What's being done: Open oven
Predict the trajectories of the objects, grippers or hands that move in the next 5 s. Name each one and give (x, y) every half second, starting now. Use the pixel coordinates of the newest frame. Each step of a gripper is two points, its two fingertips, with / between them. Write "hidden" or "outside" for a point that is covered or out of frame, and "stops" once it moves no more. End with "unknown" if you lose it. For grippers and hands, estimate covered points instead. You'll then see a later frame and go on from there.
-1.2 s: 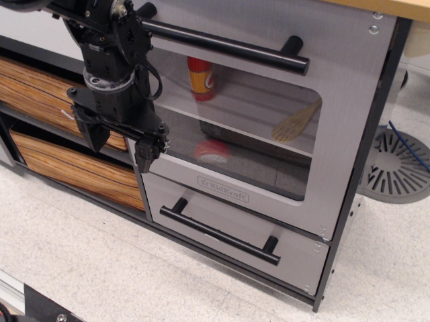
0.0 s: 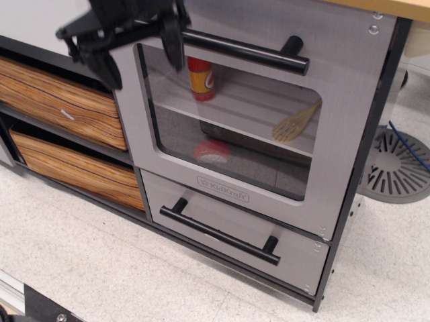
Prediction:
grey oven door with window and black handle: (232, 101) (232, 101) (232, 101) (229, 102) (217, 110) (211, 114) (209, 116) (207, 120) (201, 136) (204, 175) (204, 182)
black robot gripper: (117, 89)/(178, 70) (131, 84)/(185, 60) (144, 79)/(192, 51) (153, 80)/(195, 46) (127, 79)/(182, 50) (115, 46)/(177, 25) (114, 16)/(177, 0) outside (121, 71)/(180, 62) (142, 102)/(207, 87) (168, 134)/(227, 122)

